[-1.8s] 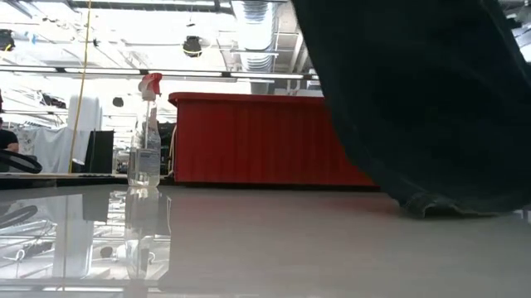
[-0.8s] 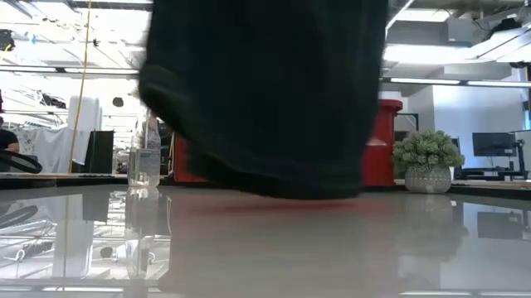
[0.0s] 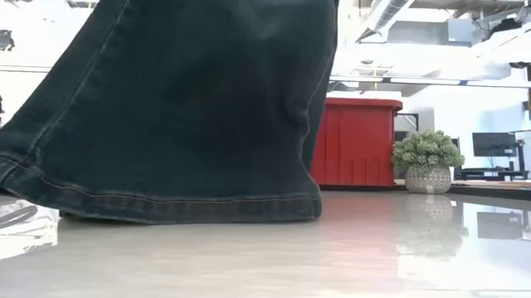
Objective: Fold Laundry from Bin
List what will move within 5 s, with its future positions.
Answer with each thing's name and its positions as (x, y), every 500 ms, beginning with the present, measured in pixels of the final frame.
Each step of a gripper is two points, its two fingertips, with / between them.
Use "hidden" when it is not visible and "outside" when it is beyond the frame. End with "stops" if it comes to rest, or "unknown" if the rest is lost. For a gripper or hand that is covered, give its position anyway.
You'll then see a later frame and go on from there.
dark blue jeans: (187, 91) (191, 91) (183, 87) (189, 87) (228, 87) (245, 87) (245, 87) (245, 85) (245, 84) (247, 83) (267, 73)

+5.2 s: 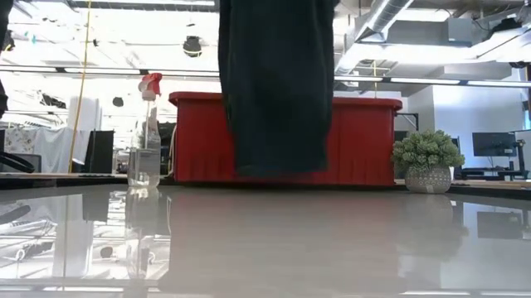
dark blue jeans: (277, 66) (251, 79) (252, 92) (253, 106) (241, 112) (226, 112) (234, 112) (242, 112) (220, 104) (191, 120) (189, 145)
robot's left gripper: outside outside outside outside outside outside outside outside outside (179, 54)/(179, 54) (188, 125)/(188, 125)
robot's right gripper: outside outside outside outside outside outside (251, 56)/(251, 56) (179, 108)/(179, 109) (170, 143)/(170, 143) (266, 69)/(266, 69) (280, 9)/(281, 9)

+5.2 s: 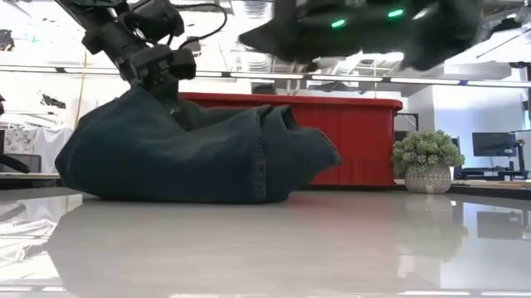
dark blue jeans: (192, 151) (190, 158) (187, 164) (255, 161) (340, 154) (360, 150) (363, 147) (353, 137) (292, 145) (286, 153) (279, 159)
robot's left gripper: (190, 130)/(190, 130) (192, 144)/(193, 142) (197, 97)/(198, 94) (211, 102)/(212, 97) (292, 95)/(298, 82) (313, 157)/(321, 153) (323, 160)/(324, 160) (320, 75)/(320, 75) (287, 63)/(287, 63) (278, 98)/(278, 97) (247, 122)/(263, 113)
robot's right gripper: (237, 40)/(237, 40) (221, 146)/(221, 146) (223, 173)/(223, 173) (283, 164)/(283, 164) (345, 31)/(344, 33) (424, 35)/(423, 37) (451, 68)/(450, 69) (466, 75)/(464, 76) (389, 44)/(388, 45) (352, 94)/(352, 95) (359, 95)/(359, 96)

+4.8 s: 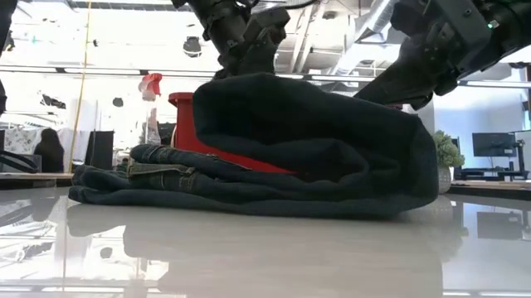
dark blue jeans: (282, 157) (274, 161) (274, 161) (290, 153) (253, 132) (145, 137) (158, 136) (182, 133) (210, 137) (200, 135) (187, 132)
robot's left gripper: (272, 107)/(278, 102) (232, 143)/(257, 132) (260, 146)/(283, 125) (307, 86)/(308, 85) (283, 37)/(283, 37) (198, 64)/(198, 64) (237, 32)/(237, 32) (256, 0)/(256, 0) (255, 7)/(255, 7) (240, 9)/(240, 9) (182, 42)/(182, 42)
robot's right gripper: (354, 95)/(354, 96) (369, 100)/(368, 100) (369, 100)/(369, 100) (373, 86)/(373, 87) (387, 41)/(386, 42) (355, 45)/(355, 47) (319, 35)/(319, 36) (200, 6)/(202, 7) (143, 76)/(144, 75) (213, 128)/(214, 128) (235, 139)/(235, 139)

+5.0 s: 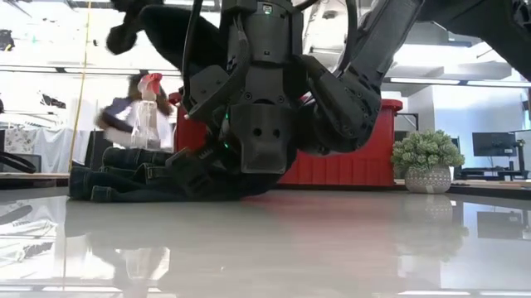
dark blue jeans: (187, 132) (178, 149) (158, 149) (151, 150) (144, 151) (135, 164) (123, 163) (130, 171) (129, 174) (124, 174) (145, 174)
robot's left gripper: (182, 42)/(182, 42) (127, 129)/(127, 129) (120, 144)/(120, 144) (107, 147)/(107, 147) (104, 147)/(104, 147) (85, 146)/(89, 140) (154, 54)/(155, 41) (107, 143)/(95, 135) (61, 187)/(41, 186) (48, 154)/(37, 160) (103, 100)/(103, 104)
robot's right gripper: (235, 139)/(235, 139) (224, 132)/(225, 132) (208, 70)/(208, 69) (220, 34)/(220, 34) (194, 107)/(195, 107) (184, 190)/(185, 190) (171, 192)/(172, 192) (179, 76)/(180, 76) (151, 121)/(151, 121) (231, 180)/(232, 180) (243, 88)/(244, 88)

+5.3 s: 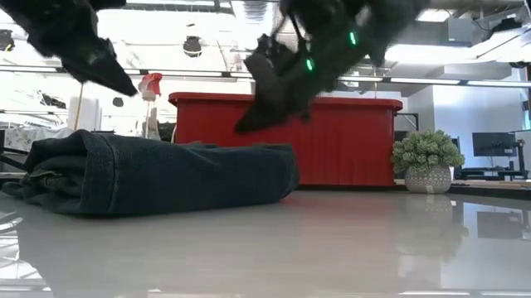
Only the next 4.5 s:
dark blue jeans: (158, 174) (148, 173) (138, 172) (130, 171) (122, 172) (115, 172) stops
robot's left gripper: (140, 93)/(135, 85) (196, 144)/(202, 146) (200, 156)/(206, 158) (179, 95)/(181, 90) (124, 167)/(127, 164) (117, 169)/(121, 172) (190, 93)/(194, 95) (237, 87)/(237, 86) (240, 88)/(242, 88) (238, 95)/(242, 94)
robot's right gripper: (235, 123)/(235, 123) (268, 165)/(269, 165) (223, 121)/(223, 121) (228, 66)/(228, 66) (207, 157)/(207, 157) (240, 125)/(240, 125) (279, 55)/(279, 55) (241, 94)/(242, 96) (244, 114)/(253, 113) (295, 143)/(300, 141)

